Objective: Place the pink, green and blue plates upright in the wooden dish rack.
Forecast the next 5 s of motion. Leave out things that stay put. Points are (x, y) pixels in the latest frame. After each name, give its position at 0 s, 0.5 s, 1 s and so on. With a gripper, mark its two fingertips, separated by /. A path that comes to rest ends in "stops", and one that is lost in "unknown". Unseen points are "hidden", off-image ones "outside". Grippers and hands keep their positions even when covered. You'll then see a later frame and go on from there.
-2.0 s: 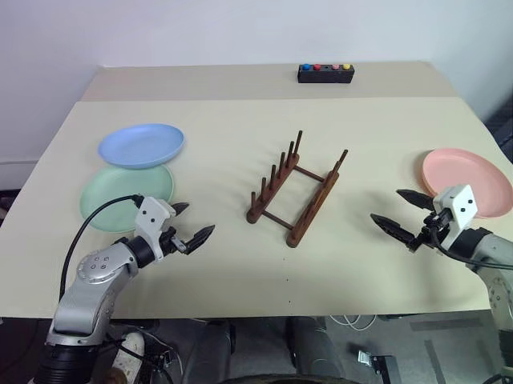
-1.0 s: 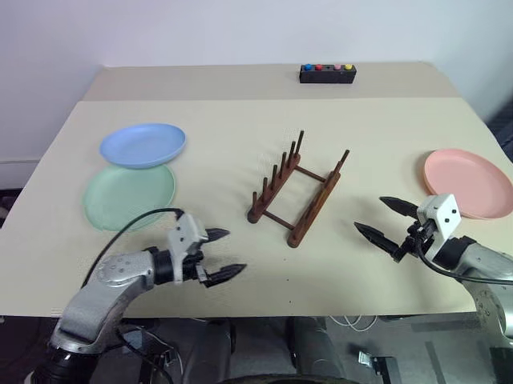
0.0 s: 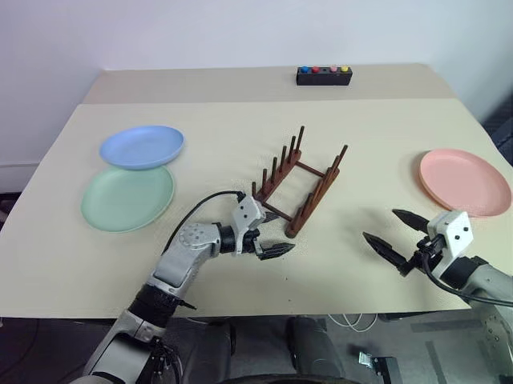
wooden dish rack: (296, 186) (300, 178) (305, 170) (307, 176) (324, 201) (324, 195) (324, 192) (324, 192) (324, 188) (323, 177) (323, 176)
left gripper: (281, 215)/(295, 245) (283, 209)/(295, 231) (285, 208)/(292, 214) (278, 210)/(283, 218) (280, 225)/(282, 238) (280, 217)/(282, 233) (274, 206)/(278, 229) (270, 224)/(271, 228) (283, 231)/(284, 234) (279, 211)/(280, 214) (283, 220)/(284, 223)
right gripper: (392, 210)/(362, 232) (392, 208)/(362, 231) (392, 207)/(362, 230) (387, 209)/(358, 233) (384, 215)/(358, 240) (386, 218)/(359, 242) (384, 221)/(361, 242) (372, 230)/(370, 233) (367, 217)/(365, 220) (366, 206)/(362, 209) (401, 202)/(395, 207)

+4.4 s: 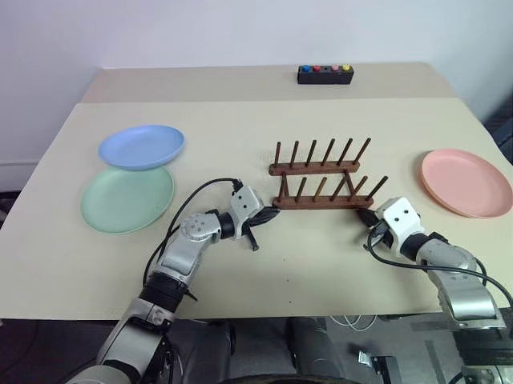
pink plate: (467, 183) (467, 183) (467, 183) (468, 176) (470, 141) (457, 88) (424, 100) (390, 113) (384, 128) (380, 147) (380, 147)
left gripper: (278, 209)/(280, 212) (282, 218)/(283, 221) (286, 227)/(287, 230) (289, 231)/(290, 234) (291, 222)/(292, 225) (293, 209)/(294, 212) (291, 210)/(292, 213) (289, 210)/(290, 213) (288, 210)/(289, 213) (285, 208)/(286, 211) (258, 193)/(264, 198)
right gripper: (359, 207)/(356, 210) (394, 203)/(389, 208) (428, 199)/(421, 206) (448, 192)/(442, 197) (444, 167)/(438, 170) (427, 124)/(421, 128) (411, 123)/(406, 126) (395, 123)/(390, 125) (400, 121)/(390, 124) (426, 104)/(400, 113) (451, 79)/(411, 104)

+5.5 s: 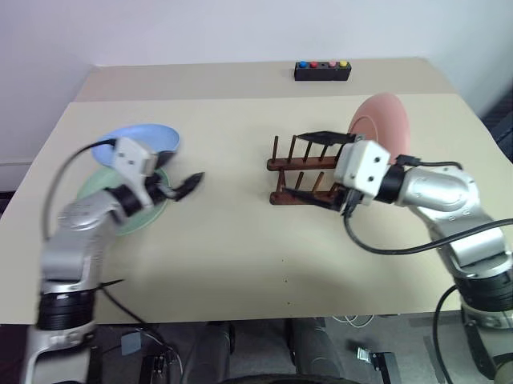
green plate: (124, 196) (124, 196) (124, 197) (135, 203) (170, 140) (206, 77) (256, 81) (265, 79) (281, 60) (301, 36) (321, 77)
blue plate: (137, 146) (137, 146) (137, 146) (143, 145) (151, 147) (159, 149) stops
left gripper: (176, 151)/(204, 173) (74, 177)/(108, 180) (90, 199)/(97, 199) (93, 200)/(96, 202) (118, 129)/(122, 130) (143, 58)/(148, 58) (193, 59)/(199, 59) (203, 57)/(208, 57) (162, 74)/(184, 76) (111, 96)/(153, 102) (177, 150)/(208, 168)
right gripper: (296, 136)/(283, 189) (280, 148)/(269, 197) (277, 151)/(266, 200) (278, 151)/(267, 200) (274, 136)/(262, 184) (269, 120)/(257, 169) (256, 135)/(254, 163) (254, 145)/(257, 156) (271, 120)/(267, 128) (293, 87)/(280, 95) (321, 102)/(311, 108)

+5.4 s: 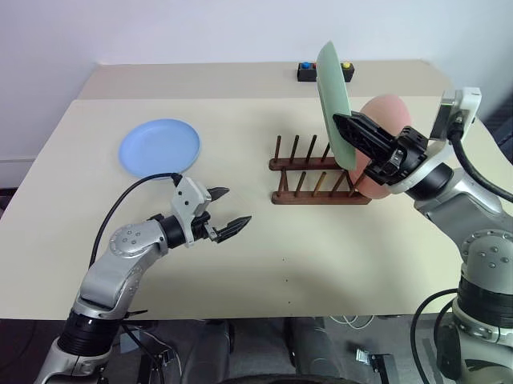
pink plate: (380, 147) (380, 147) (380, 147) (380, 147) (380, 147) (378, 156) stops
green plate: (336, 106) (334, 113) (331, 119) (334, 129) (337, 140) (337, 139) (335, 143) (333, 147) stops
left gripper: (229, 190)/(252, 216) (231, 190)/(254, 216) (232, 190)/(255, 217) (233, 190)/(256, 217) (234, 190)/(256, 217) (234, 188)/(256, 216) (234, 187)/(256, 215) (234, 187)/(256, 214) (234, 186)/(256, 214) (197, 180)/(222, 201) (107, 163)/(141, 169)
right gripper: (340, 113)/(333, 115) (340, 114)/(333, 116) (338, 115)/(332, 117) (346, 118)/(331, 119) (355, 120)/(330, 121) (358, 105)/(328, 125) (356, 109)/(323, 137) (353, 121)/(320, 152) (364, 116)/(330, 152) (350, 110)/(320, 152) (277, 125)/(260, 172)

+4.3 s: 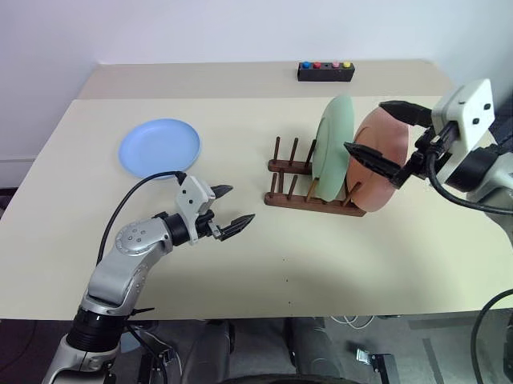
green plate: (333, 148) (334, 148) (334, 148) (329, 147) (328, 147) (328, 147) (328, 147) (330, 147) (338, 150) (347, 156) (347, 156)
blue plate: (159, 149) (159, 149) (163, 147) (177, 142) (178, 142) (180, 144) (205, 91) (240, 50) (254, 56) (252, 58) (250, 28)
left gripper: (233, 186)/(255, 214) (143, 169)/(174, 182) (77, 156)/(115, 156) (102, 152)/(139, 152) (111, 135)/(142, 135) (139, 140)/(145, 141) (154, 77)/(160, 76) (177, 25)/(183, 24) (190, 27)/(197, 26) (181, 30)/(190, 29) (54, 5)/(106, 5)
right gripper: (379, 104)/(344, 143) (306, 119)/(284, 164) (249, 132)/(237, 181) (253, 135)/(241, 183) (256, 135)/(242, 183) (263, 134)/(248, 182) (264, 121)/(252, 169) (264, 100)/(255, 148) (264, 102)/(262, 138) (261, 115)/(265, 126) (251, 87)/(251, 96)

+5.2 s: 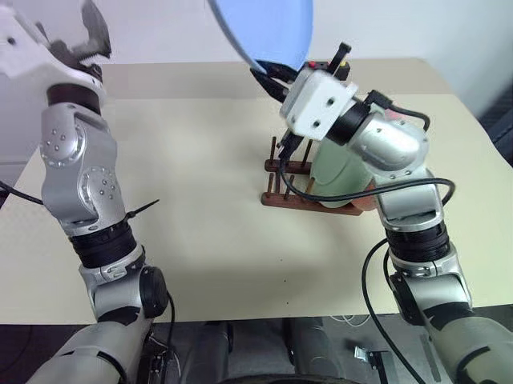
blue plate: (260, 10) (270, 10) (281, 65) (286, 107) (292, 119) (287, 137) (285, 148) (290, 149) stops
left gripper: (38, 22)/(87, 0) (120, 93)/(165, 90) (168, 122)/(205, 131) (190, 137)/(223, 150) (191, 138)/(224, 151) (191, 138)/(224, 152) (192, 140)/(224, 153) (199, 142)/(231, 157) (218, 164)/(245, 184) (236, 184)/(257, 210) (236, 185)/(258, 211)
right gripper: (256, 60)/(250, 69) (282, 48)/(260, 57) (283, 88)/(271, 93) (285, 114)/(278, 116) (293, 121)/(285, 123) (298, 122)/(278, 124) (304, 122)/(274, 123) (348, 92)/(321, 106) (377, 131)/(362, 143) (384, 181)/(381, 186) (370, 175)/(367, 180)

